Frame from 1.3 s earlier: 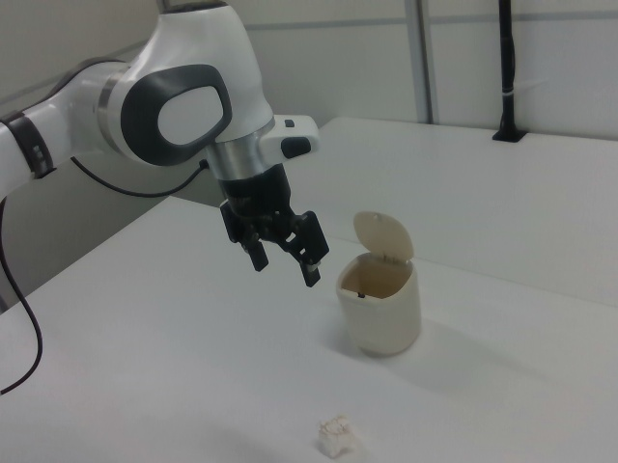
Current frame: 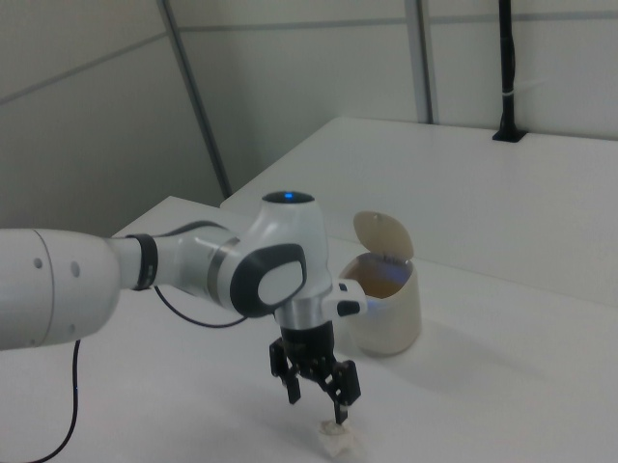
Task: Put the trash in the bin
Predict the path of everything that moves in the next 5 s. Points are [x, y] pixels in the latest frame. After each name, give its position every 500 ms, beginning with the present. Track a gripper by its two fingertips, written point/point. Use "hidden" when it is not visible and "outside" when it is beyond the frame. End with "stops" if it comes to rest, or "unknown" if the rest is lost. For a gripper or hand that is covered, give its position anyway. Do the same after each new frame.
crumpled white paper ball: [336, 437] [331, 435] [342, 400] [357, 356] [372, 311] hidden hidden hidden hidden hidden hidden
gripper: [341, 417]/[298, 399] [340, 436]/[313, 425] [352, 411]/[331, 404] [381, 287]/[360, 284] [384, 268]/[358, 266] [382, 272]/[341, 262] [355, 278]/[310, 266] [311, 280]/[264, 265] [313, 286]/[266, 271] stops

